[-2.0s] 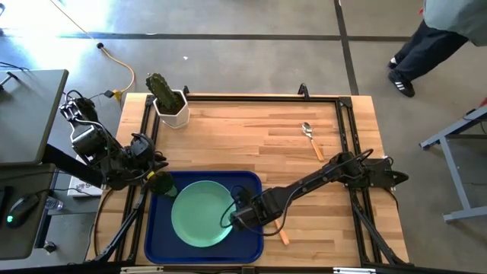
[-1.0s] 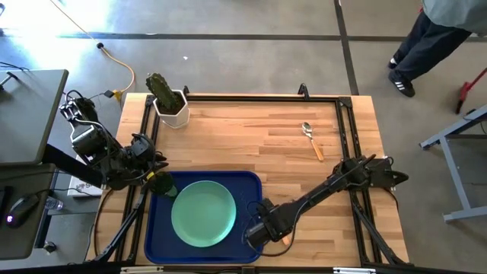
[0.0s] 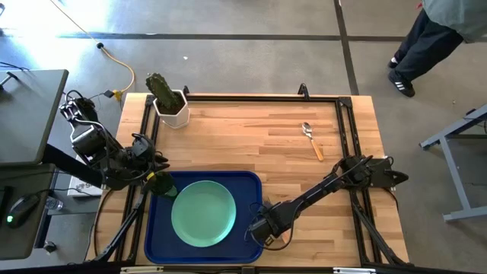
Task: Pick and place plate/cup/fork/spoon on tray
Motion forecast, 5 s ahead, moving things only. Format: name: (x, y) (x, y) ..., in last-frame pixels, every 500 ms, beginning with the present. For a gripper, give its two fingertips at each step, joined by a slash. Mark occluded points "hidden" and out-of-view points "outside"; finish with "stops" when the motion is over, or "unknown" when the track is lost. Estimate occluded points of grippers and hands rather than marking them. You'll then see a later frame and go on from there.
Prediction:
fork with wooden handle: (277, 221) hidden hidden hidden (248, 208) (247, 199) (245, 209) (245, 213) stops
robot's right gripper: (278, 231)/(281, 227) (280, 230)/(281, 229) (280, 225)/(281, 225) (257, 221)/(258, 221) (245, 216)/(247, 216) (246, 206)/(247, 206) (243, 216)/(245, 216) (243, 221)/(245, 221) stops

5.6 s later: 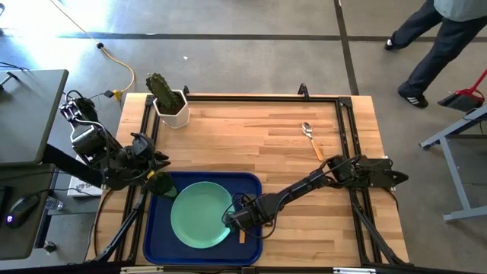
robot's left gripper: (169, 159)/(171, 163) (169, 159)/(171, 163) (169, 159)/(171, 163) (169, 159)/(171, 163) (170, 158)/(171, 162) (171, 151)/(173, 155) (172, 147)/(173, 151) stops
robot's right gripper: (240, 225)/(245, 225) (240, 225)/(245, 225) (241, 224)/(245, 224) (244, 221)/(249, 221) (256, 202)/(260, 201) (270, 179)/(274, 176) (281, 162)/(284, 159) (302, 165)/(306, 163) (296, 173)/(300, 173) (272, 183)/(277, 182) (263, 193)/(269, 193)

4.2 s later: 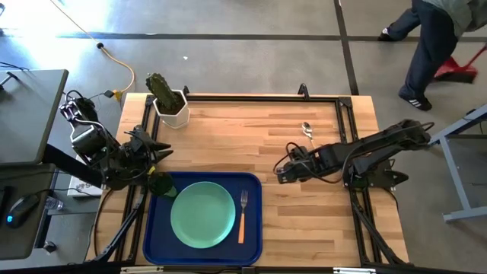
fork with wooden handle: (243, 217) (243, 217) (243, 217) (243, 217) (244, 216) (247, 215) (250, 212) (263, 207) (278, 202) (283, 201) (289, 200)
blue tray: (203, 218) (203, 218) (203, 218) (203, 218) (204, 218) (207, 217) (211, 215) (227, 210) (239, 206) (243, 205) (248, 203)
mint green plate: (202, 215) (202, 215) (202, 215) (202, 215) (203, 215) (206, 213) (210, 211) (223, 206) (239, 202) (243, 201) (248, 199)
dark green cup: (162, 186) (162, 186) (162, 186) (162, 186) (163, 185) (166, 184) (170, 183) (184, 179) (200, 173) (204, 172) (212, 170)
robot's right gripper: (286, 177)/(292, 176) (267, 186)/(273, 186) (260, 195)/(266, 195) (259, 194)/(264, 194) (257, 196)/(263, 196) (261, 194)/(267, 194) (265, 189)/(271, 189) (272, 186)/(278, 186) (286, 182)/(293, 181) (293, 178)/(300, 178) (299, 174)/(305, 174)

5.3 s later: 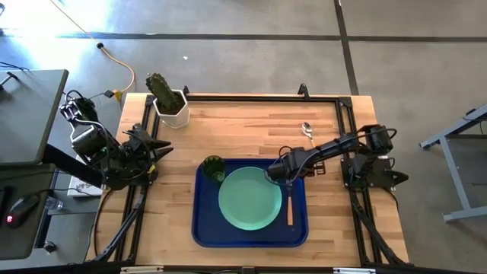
robot's left gripper: (171, 144)/(173, 148) (171, 144)/(173, 148) (171, 144)/(173, 148) (172, 140)/(174, 145) (182, 129)/(186, 137) (197, 125)/(201, 131) (210, 139)/(214, 144) (207, 150)/(211, 156) (206, 152)/(210, 157) (206, 154)/(210, 159) (208, 156)/(208, 156)
robot's right gripper: (299, 171)/(306, 170) (299, 167)/(306, 166) (297, 164)/(304, 163) (295, 155)/(301, 155) (295, 146)/(301, 146) (298, 138)/(304, 136) stops

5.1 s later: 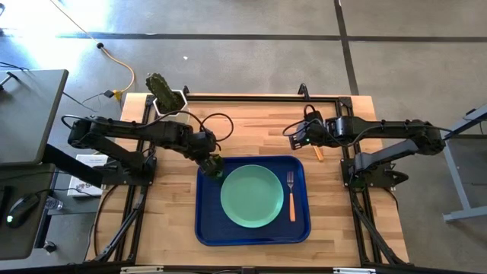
robot's left gripper: (208, 156)/(208, 156) (205, 156)/(206, 156) (204, 154)/(204, 155) (204, 155)/(204, 155) (203, 155)/(204, 156) (203, 154)/(205, 157) (202, 150)/(205, 154) (201, 146)/(203, 150) (197, 139)/(200, 142) (206, 130)/(209, 133) (210, 127)/(212, 131)
robot's right gripper: (299, 134)/(305, 133) (299, 134)/(305, 133) (299, 135)/(305, 133) (299, 135)/(305, 133) (299, 135)/(305, 133) (299, 135)/(305, 133) (299, 135)/(305, 133) (297, 140)/(303, 139) (289, 153)/(294, 152) (285, 165)/(290, 163) (281, 176)/(286, 173)

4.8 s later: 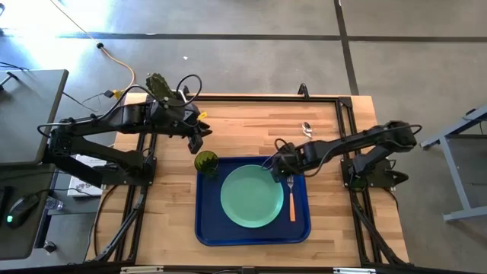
robot's right gripper: (283, 171)/(288, 168) (281, 179)/(286, 176) (280, 179)/(285, 176) (276, 181)/(281, 178) (277, 183)/(283, 180) (285, 178)/(291, 175) (299, 164)/(304, 160) (315, 155)/(320, 151) (317, 149)/(323, 146) (313, 144)/(320, 141) (310, 147)/(317, 144)

